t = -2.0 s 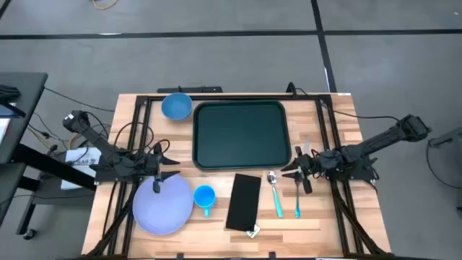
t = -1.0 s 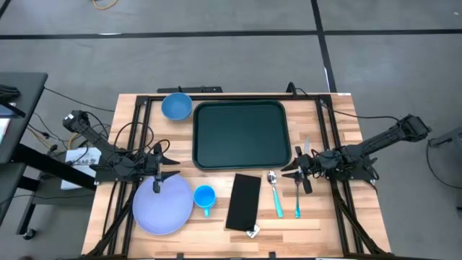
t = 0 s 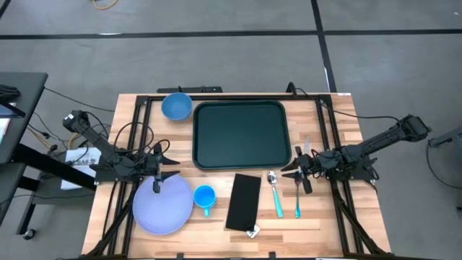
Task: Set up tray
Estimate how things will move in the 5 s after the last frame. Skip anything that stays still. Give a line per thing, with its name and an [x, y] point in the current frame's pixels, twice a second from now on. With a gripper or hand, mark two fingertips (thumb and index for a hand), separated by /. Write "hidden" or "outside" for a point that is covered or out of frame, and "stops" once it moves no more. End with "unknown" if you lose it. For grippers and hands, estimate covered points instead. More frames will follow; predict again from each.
robot's left gripper: [181, 164]/[181, 171] [181, 164]/[181, 171] [181, 165]/[181, 172] [181, 164]/[181, 171] [177, 161]/[176, 170] [196, 181]/[195, 190] [203, 193]/[202, 202] [204, 179]/[204, 186] [211, 190]/[208, 198] [211, 195]/[206, 201] [208, 182]/[204, 189]

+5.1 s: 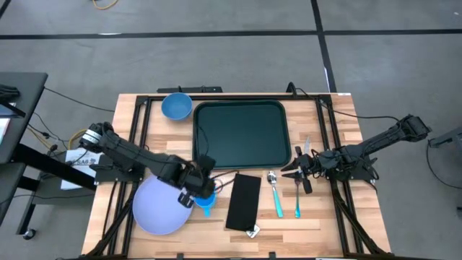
blue mug: [205, 198] [205, 198] [205, 198] [205, 198] [205, 198] [204, 201] [204, 191] [223, 152] [210, 101] [205, 100] [210, 108]
robot's left gripper: [210, 180]/[206, 187] [214, 185]/[210, 191] [213, 187]/[209, 194] [211, 188]/[207, 194] [210, 189]/[207, 193] [210, 193]/[210, 193] [217, 181]/[216, 181] [226, 135]/[226, 135] [200, 93]/[200, 93] [196, 96]/[196, 96] [205, 103]/[205, 103]

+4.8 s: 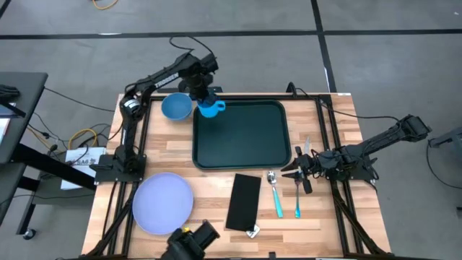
human hand: outside outside outside [207, 248]/[214, 239] [209, 246]/[216, 239] [208, 244]/[214, 237] [207, 241]/[213, 235] [206, 240]/[212, 234] stops
robot's left gripper: [202, 103]/[202, 103] [204, 101]/[205, 101] [207, 107]/[207, 107] [215, 106]/[215, 106] [214, 108]/[214, 108] [212, 110]/[212, 110] [213, 109]/[213, 109] [214, 108]/[214, 108] [212, 109]/[212, 109] stops

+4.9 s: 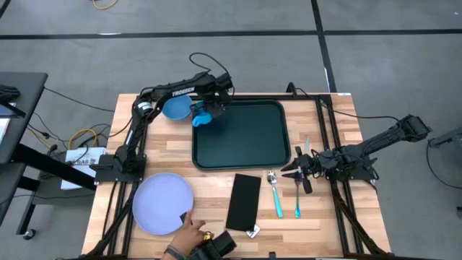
human hand: [204, 239]/[209, 234] [204, 238]/[212, 232] [204, 238]/[211, 230] [202, 238]/[209, 230] [201, 238]/[206, 230] [201, 238]/[205, 228] [198, 251]/[204, 243] outside outside outside outside
robot's left gripper: [211, 111]/[211, 111] [212, 109]/[212, 109] [214, 106]/[212, 108] [212, 106]/[210, 107] [210, 105]/[208, 106] [213, 98]/[211, 99] [215, 90]/[213, 92] [223, 125]/[224, 128] [212, 177]/[212, 181] [180, 197]/[181, 200] [190, 220]/[190, 223]

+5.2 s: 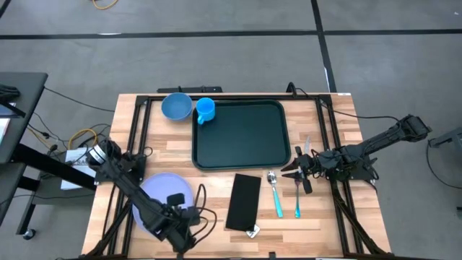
lavender plate: [163, 204] [163, 204] [163, 204] [163, 204] [163, 204] [163, 204] [163, 203] [164, 202] [182, 200] [218, 179] [246, 151]
robot's left gripper: [187, 220]/[187, 223] [185, 223]/[187, 227] [182, 227]/[184, 232] [177, 225]/[179, 230] [177, 226]/[179, 231] [174, 224]/[176, 229] [173, 228]/[173, 229] [171, 227]/[171, 227] [186, 227]/[186, 227] [203, 204]/[203, 204] [227, 172]/[227, 172]

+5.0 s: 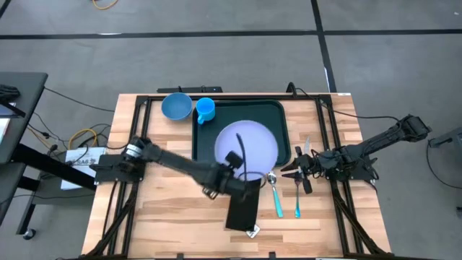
lavender plate: [246, 151] [235, 136] [221, 131] [230, 142] [232, 136] [231, 132] [229, 130] [230, 134] stops
robot's left gripper: [227, 172]/[227, 172] [220, 158]/[220, 158] [204, 155]/[204, 155] [215, 167]/[215, 167] [217, 154]/[217, 154] [217, 152]/[217, 152] [215, 151]/[215, 151] [217, 154]/[217, 154] [217, 156]/[217, 156] stops

